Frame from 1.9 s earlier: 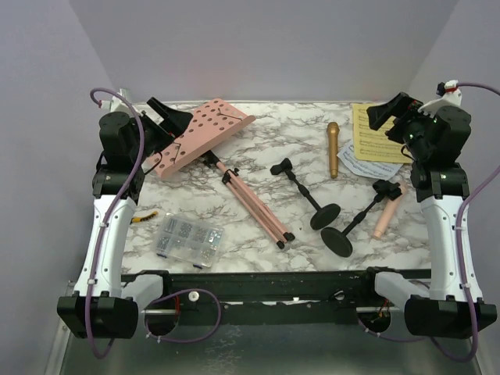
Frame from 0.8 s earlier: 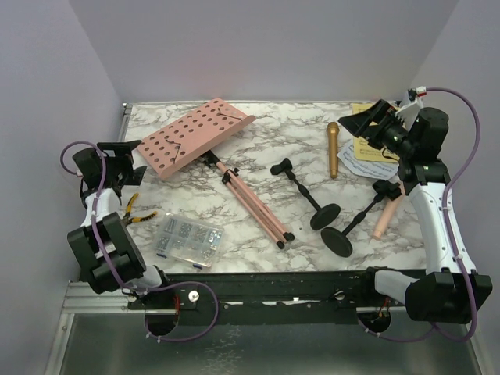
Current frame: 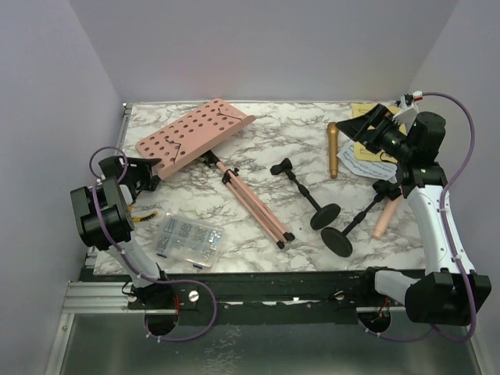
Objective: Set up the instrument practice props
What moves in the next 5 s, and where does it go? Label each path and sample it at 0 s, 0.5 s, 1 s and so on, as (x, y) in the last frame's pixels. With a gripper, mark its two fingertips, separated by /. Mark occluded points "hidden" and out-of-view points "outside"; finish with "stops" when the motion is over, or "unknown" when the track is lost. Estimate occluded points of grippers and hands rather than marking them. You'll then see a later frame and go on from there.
pink music stand: (211, 153) (211, 153) (210, 152) (209, 151) (210, 151) (210, 146) (210, 146) (216, 148) (219, 122) (236, 93) (246, 70)
robot's left gripper: (160, 173)/(159, 158) (172, 163)/(170, 156) (171, 154)/(169, 147) (171, 146)/(169, 140) (173, 149)/(171, 142) (174, 145)/(172, 139) (176, 145)/(175, 139) (177, 136)/(174, 120) (146, 122)/(159, 108) (191, 152)/(202, 143) (246, 145)/(254, 147)
robot's right gripper: (338, 124)/(352, 133) (339, 123)/(353, 132) (338, 124)/(352, 133) (327, 136)/(339, 145) (258, 165)/(276, 161) (223, 153)/(241, 144) (217, 162)/(226, 155) (221, 157)/(225, 154) (223, 136)/(229, 133) (226, 99)/(232, 96) (234, 83)/(242, 80)

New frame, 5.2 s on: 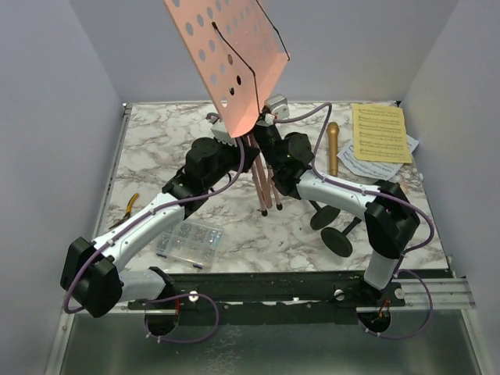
pink music stand: (236, 68) (229, 71) (230, 77) (241, 71) (252, 71) (243, 65) (224, 60) (222, 62) (225, 63) stops
robot's left gripper: (253, 147)/(256, 148) (240, 146)/(252, 150) (234, 146)/(252, 153) (236, 146)/(252, 151) (222, 145)/(248, 155) (215, 142)/(242, 149) (205, 141)/(230, 142) (230, 138)/(243, 139) (247, 127)/(252, 129) (250, 128)/(254, 130) (252, 131)/(256, 134)
robot's right gripper: (232, 90)/(240, 87) (230, 94)/(237, 90) (233, 92)/(241, 89) (233, 75)/(242, 72) (238, 72)/(246, 68) (237, 58)/(246, 57) (233, 59)/(243, 59) (232, 64)/(241, 63) (234, 64)/(243, 64) (266, 124)/(301, 118) (260, 173)/(272, 157)

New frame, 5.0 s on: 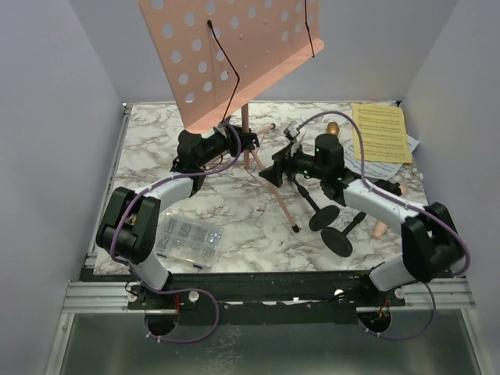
robot's right gripper: (260, 172)/(273, 156) (253, 180)/(256, 177) (243, 170)/(246, 170) (227, 188)/(250, 173) (249, 200)/(259, 178) (255, 192)/(264, 164) (251, 158)/(258, 138) (253, 149)/(257, 137) (252, 145)/(252, 144) (250, 152)/(250, 152) (253, 147)/(251, 156)

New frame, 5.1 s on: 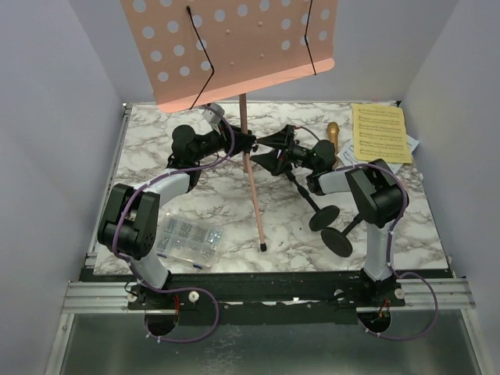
robot's right gripper: (256, 141)/(250, 158) (274, 153)/(266, 175) (278, 141)/(291, 145) (282, 165)/(297, 141) (258, 167)/(263, 143) (253, 153)/(256, 142) (253, 146)/(253, 145) (251, 146)/(251, 146) (256, 152)/(256, 155) (265, 134)/(273, 151) (254, 191)/(266, 186)

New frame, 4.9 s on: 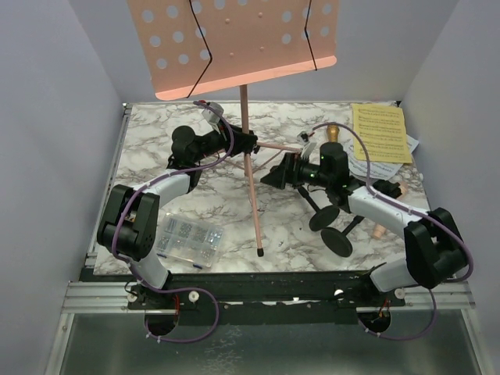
pink music stand: (230, 48) (234, 59) (221, 55) (217, 54) (216, 54) (219, 59) stops
robot's left gripper: (253, 132)/(256, 135) (256, 136)/(259, 140) (244, 128)/(248, 131) (238, 123)/(252, 129) (230, 127)/(246, 127) (215, 148)/(233, 143) (212, 172)/(229, 164) (220, 178)/(237, 174) (221, 181)/(241, 185) (222, 187)/(243, 194) (220, 187)/(241, 194)
robot's right gripper: (261, 180)/(274, 177) (250, 196)/(254, 193) (244, 185)/(245, 184) (242, 180)/(243, 179) (241, 181)/(247, 179) (240, 187)/(255, 181) (245, 186)/(264, 178) (316, 144)/(340, 151) (370, 147)/(391, 161) (356, 138)/(378, 146) (350, 128)/(372, 129)

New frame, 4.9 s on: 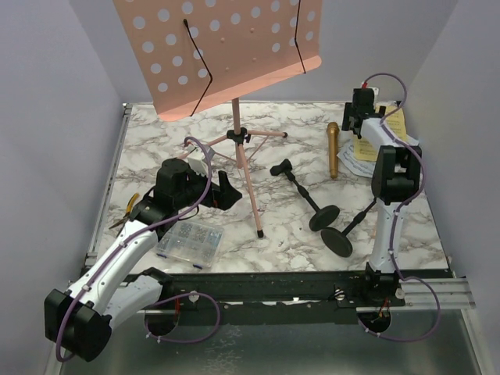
yellow sheet music: (380, 133) (380, 133) (383, 133) (379, 132) (342, 148) (280, 196) (253, 212) (243, 220) (244, 225) (242, 222) (230, 199)
robot's left gripper: (221, 187)/(242, 194) (219, 187)/(240, 194) (218, 186)/(240, 194) (216, 186)/(238, 193) (206, 181)/(230, 186) (215, 201)/(229, 185) (224, 207)/(234, 188) (212, 205)/(226, 192) (219, 196)/(227, 193) (229, 193)/(229, 193) (217, 173)/(217, 173)
robot's right gripper: (353, 128)/(375, 131) (352, 128)/(365, 127) (358, 127)/(365, 125) (361, 125)/(361, 125) (342, 118)/(342, 118) (260, 187)/(260, 187) (231, 204)/(231, 204) (220, 207)/(220, 207) (216, 210)/(216, 210) (224, 220)/(244, 201) (251, 230)/(267, 206)

